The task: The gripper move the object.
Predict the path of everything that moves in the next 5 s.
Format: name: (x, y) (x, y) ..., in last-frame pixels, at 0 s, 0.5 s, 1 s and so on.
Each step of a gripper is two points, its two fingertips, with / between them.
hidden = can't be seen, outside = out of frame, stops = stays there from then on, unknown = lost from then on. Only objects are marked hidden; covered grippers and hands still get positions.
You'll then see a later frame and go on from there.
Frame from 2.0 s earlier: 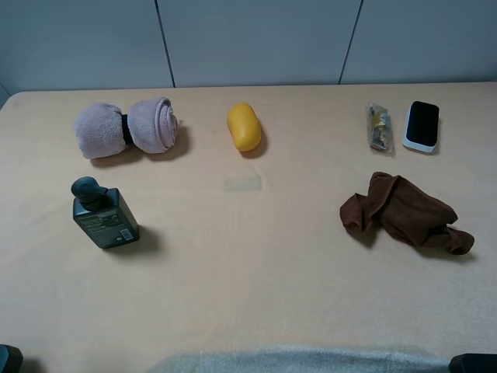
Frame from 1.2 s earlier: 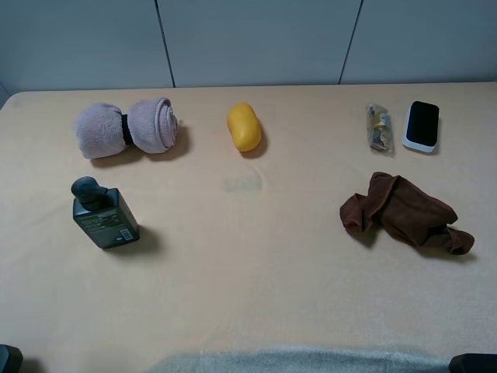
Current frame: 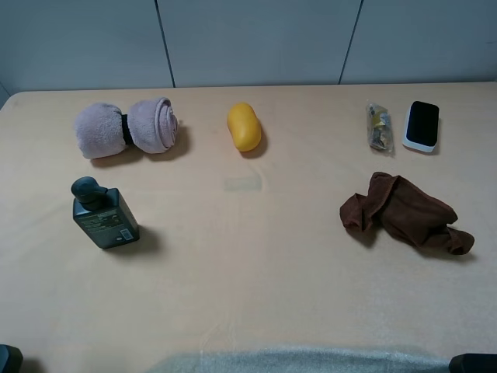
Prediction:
black robot gripper: outside outside (418, 64)/(495, 51) (359, 51)/(430, 32) (311, 49)/(378, 34) (274, 48)/(338, 39) (241, 41)/(303, 41) (224, 48)/(283, 53) (225, 77)/(280, 78) (226, 102)/(277, 101) (226, 118)/(273, 114)

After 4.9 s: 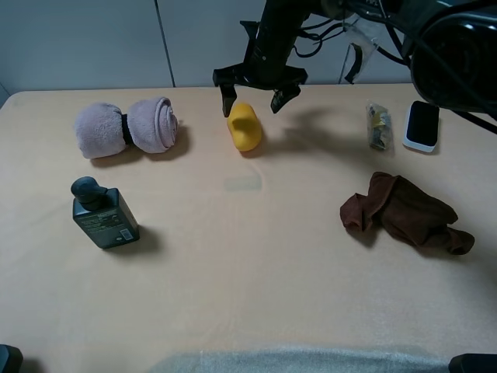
yellow mango: (244, 127) (244, 127) (244, 127) (246, 127) (246, 127) (249, 112) (256, 98) (265, 84) (275, 82) (290, 107) (308, 143)
black robot gripper: (226, 116)/(274, 112) (224, 124)/(271, 121) (222, 133)/(268, 131) (228, 135)/(262, 132) (230, 135)/(261, 132) (231, 120)/(264, 118) (236, 108)/(272, 105) (243, 96)/(281, 92) (251, 97)/(292, 91) (265, 123)/(308, 113) (282, 157)/(326, 144)

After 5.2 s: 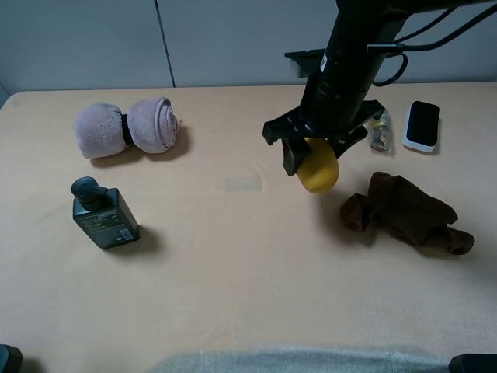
yellow mango: (316, 161) (322, 197) (322, 216) (321, 222) (319, 222) stops
black robot gripper: (290, 173)/(334, 159) (296, 208)/(339, 195) (297, 226)/(340, 215) (296, 230)/(340, 220) (292, 229)/(343, 219) (287, 229)/(345, 218) (286, 223)/(346, 212) (290, 214)/(350, 202) (308, 202)/(374, 190) (356, 201)/(426, 187) (426, 200)/(495, 188)

